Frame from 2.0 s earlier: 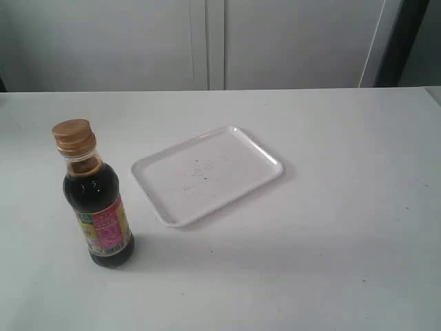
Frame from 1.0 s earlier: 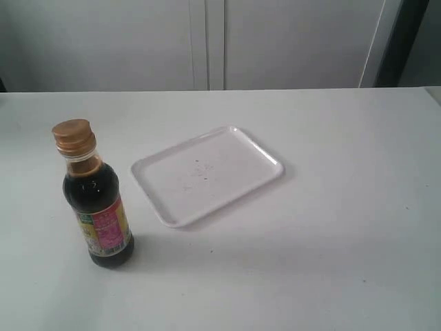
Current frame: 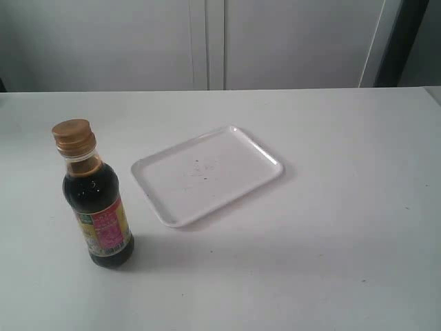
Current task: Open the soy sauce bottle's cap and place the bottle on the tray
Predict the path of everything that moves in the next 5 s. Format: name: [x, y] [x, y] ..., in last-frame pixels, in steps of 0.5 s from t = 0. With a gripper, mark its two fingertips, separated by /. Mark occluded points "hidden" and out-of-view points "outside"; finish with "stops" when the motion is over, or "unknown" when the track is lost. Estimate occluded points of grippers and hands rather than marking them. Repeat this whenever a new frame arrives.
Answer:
robot's left gripper: outside outside/[34, 48] [34, 62]/[75, 86] [62, 90]/[102, 111] [79, 113]/[116, 132] [97, 139]/[130, 165] [104, 157]/[136, 183] [109, 171]/[140, 197] [113, 185]/[143, 212] [114, 189]/[141, 214] [116, 192]/[137, 211]

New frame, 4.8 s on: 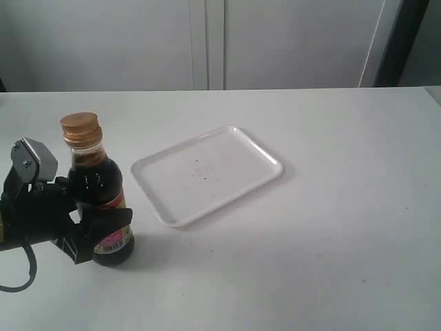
robot's right gripper: outside outside outside outside outside outside outside [384, 129]/[384, 129] [255, 170]/[255, 170] [166, 183]/[166, 183] [97, 178]/[98, 178]

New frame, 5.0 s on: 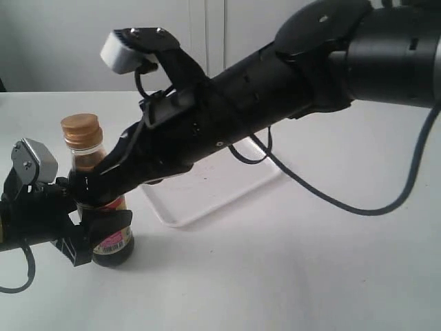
soy sauce bottle with orange flip cap: [98, 192] [98, 192] [98, 192] [98, 192] [99, 192] [102, 193] [104, 194] [103, 193] [105, 193] [106, 194] [100, 183]
robot's right gripper: [97, 178]/[98, 178] [79, 152]/[79, 152] [84, 148]/[85, 148] [70, 143]/[70, 143] [74, 136]/[74, 136] [75, 94]/[75, 94] [92, 140]/[92, 140] [98, 116]/[98, 116] [105, 64]/[105, 64] [137, 96]/[137, 96] [224, 138]/[224, 138]

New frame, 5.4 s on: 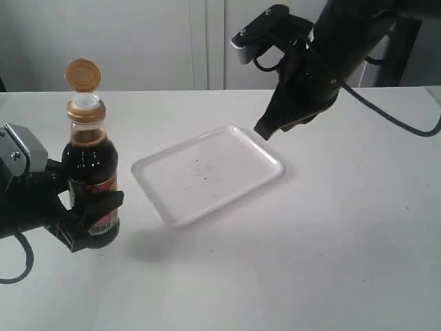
soy sauce bottle with orange flip cap: [91, 168] [114, 120] [149, 107] [187, 103] [196, 110] [198, 115] [200, 119] stops
robot's left gripper: [104, 170]/[129, 192] [124, 121]/[151, 141] [164, 100]/[192, 121] [194, 108]/[221, 126] [203, 113]/[229, 128] [206, 121]/[231, 135] [206, 121]/[231, 135] [207, 124]/[232, 138] [200, 107]/[237, 126] [202, 84]/[240, 106] [198, 56]/[239, 78]
robot's right gripper: [280, 128]/[280, 128] [296, 123]/[296, 123] [329, 114]/[329, 113] [324, 118]/[324, 118] [320, 130]/[320, 130] [316, 138]/[316, 138] stops

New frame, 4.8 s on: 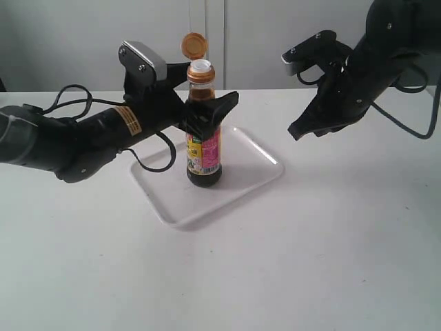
robot's left gripper: [201, 67]/[241, 90] [193, 49]/[236, 69] [189, 41]/[233, 60] [183, 12]/[230, 30] outside/[227, 4] outside [72, 70]/[75, 71] [51, 129]/[54, 130] [29, 119]/[32, 120] [5, 143]/[9, 144] outside
robot's right gripper: [314, 135]/[314, 135] [314, 135]/[314, 135] [314, 135]/[314, 135] [314, 135]/[314, 135] [314, 134]/[314, 134] [315, 137]/[315, 137] [325, 150]/[326, 150] [352, 140]/[352, 140] [399, 126]/[399, 126] [427, 112]/[427, 112] outside

